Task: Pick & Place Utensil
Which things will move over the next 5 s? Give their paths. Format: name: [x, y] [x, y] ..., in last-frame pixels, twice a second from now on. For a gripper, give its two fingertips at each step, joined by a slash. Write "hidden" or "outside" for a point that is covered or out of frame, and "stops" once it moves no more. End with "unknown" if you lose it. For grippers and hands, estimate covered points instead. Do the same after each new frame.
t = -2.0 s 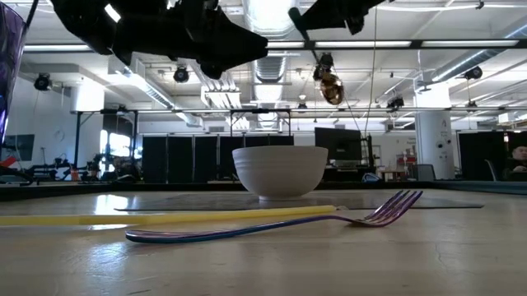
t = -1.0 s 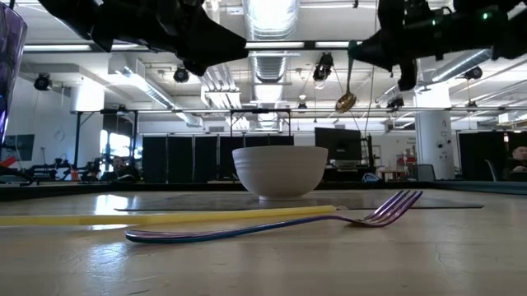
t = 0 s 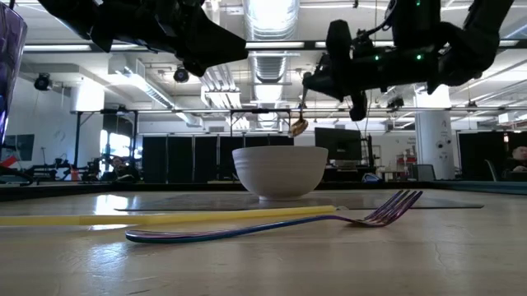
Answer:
gold spoon with green handle: [301, 106] [295, 125] [295, 136] [297, 148] [299, 150] [299, 150] [298, 153] [295, 159] [292, 163] [289, 165] [286, 166]
robot's right gripper: [303, 84]/[303, 84] [292, 107]/[292, 107] [294, 118]/[294, 118] [298, 128]/[299, 128] [299, 130]/[299, 131] [298, 130]/[298, 130] [297, 131]/[298, 131] [298, 137]/[300, 139] [299, 141]/[303, 145] [297, 139]/[305, 146] [296, 138]/[307, 148]

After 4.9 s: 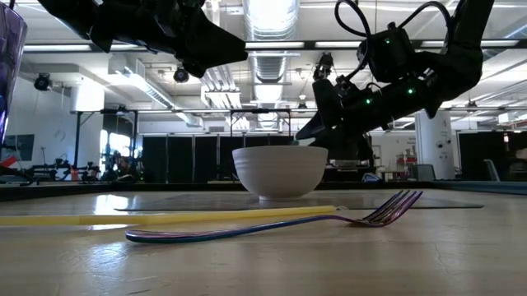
purple translucent cup: [7, 74] [7, 74] [7, 74] [7, 74] [7, 74] [7, 74] [7, 74] [7, 72] [9, 64] [45, 63] [142, 44]
robot's left gripper: [245, 55]/[244, 46] [237, 48]/[234, 39] [203, 47]/[198, 36] [157, 0]/outside outside [46, 14]/outside [31, 46]/outside [15, 69]/outside outside [66, 20]/[65, 20] [143, 16]/[143, 16]
robot's right gripper: [296, 138]/[306, 148] [300, 131]/[311, 140] [326, 121]/[336, 129] [330, 117]/[339, 126] stops

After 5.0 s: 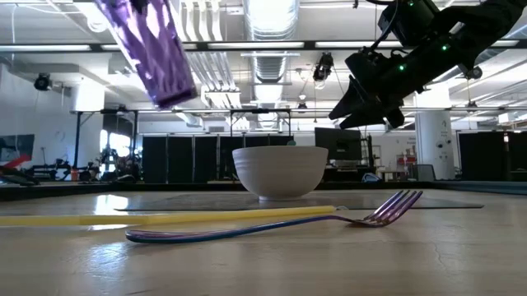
purple translucent cup: [148, 43] [179, 54] [187, 82] [192, 106] [195, 123] [198, 140] [200, 151] stops
robot's left gripper: [146, 17]/[146, 17] [165, 36]/[165, 36] [179, 61]/[180, 60] [183, 89]/[183, 89] [196, 105]/[196, 105] [193, 122]/[193, 122] [193, 128]/[193, 128] [192, 130]/[194, 128] [195, 124]/[202, 120] [201, 103]/[208, 97] [199, 74]/[203, 65]

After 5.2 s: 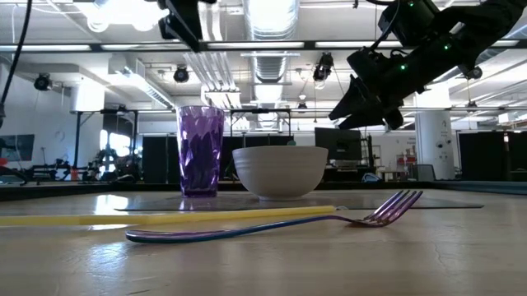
robot's left gripper: [196, 53]/[199, 42] [185, 32]/[184, 18] [193, 56]/[192, 41] [209, 80]/[207, 64] [227, 110]/[228, 97] [237, 163]/[241, 159] [229, 189]/[233, 191] [228, 198]/[233, 200] [229, 203]/[233, 205] [212, 218]/[215, 222] [198, 224]/[198, 224]

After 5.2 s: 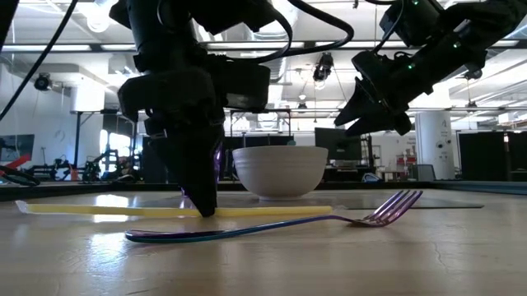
yellow wrapped straw: [176, 212] [175, 160] [185, 85] [194, 50] [212, 24] [215, 25] [203, 54] [202, 80] [213, 104] [214, 110] [214, 113]
robot's left gripper: [198, 222]/[198, 222] [202, 165]/[202, 165] [211, 75]/[211, 75] [220, 34]/[220, 34] [226, 4]/[226, 4] [220, 6]/[220, 6] [205, 34]/[205, 34] [205, 63]/[205, 63] [217, 89]/[217, 89] [218, 98]/[218, 98] [217, 102]/[217, 102]
robot's right gripper: [335, 124]/[344, 134] [335, 123]/[344, 133] [338, 123]/[346, 134] [339, 102]/[345, 116] [345, 97]/[351, 110] [345, 97]/[351, 110] [341, 89]/[347, 102] stops

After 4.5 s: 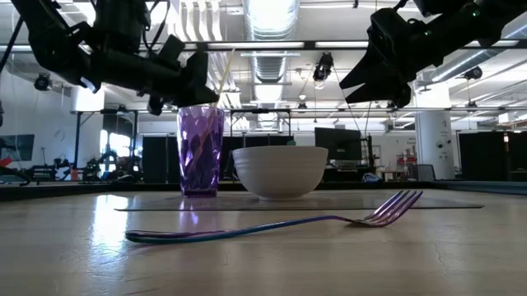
yellow wrapped straw: [214, 110] [214, 113] [212, 119] [210, 127] stops
robot's left gripper: [218, 98]/[218, 98] [217, 102]/[217, 102] [217, 102]/[217, 102] [215, 103]/[219, 101] [211, 90]/[218, 87] [202, 73]/[207, 69] [203, 57]/[205, 50] [196, 44]/[195, 35] [194, 56]/[193, 47] [193, 59]/[192, 50] [195, 56]/[195, 46]
robot's right gripper: [340, 87]/[346, 99] [341, 88]/[346, 100] [341, 88]/[346, 100] [341, 88]/[346, 100] [340, 86]/[345, 99] [345, 60]/[347, 80] [371, 39]/[369, 70] [368, 39]/[356, 70] [354, 65]/[335, 85] [340, 98]/[307, 108] [340, 131]/[297, 141]

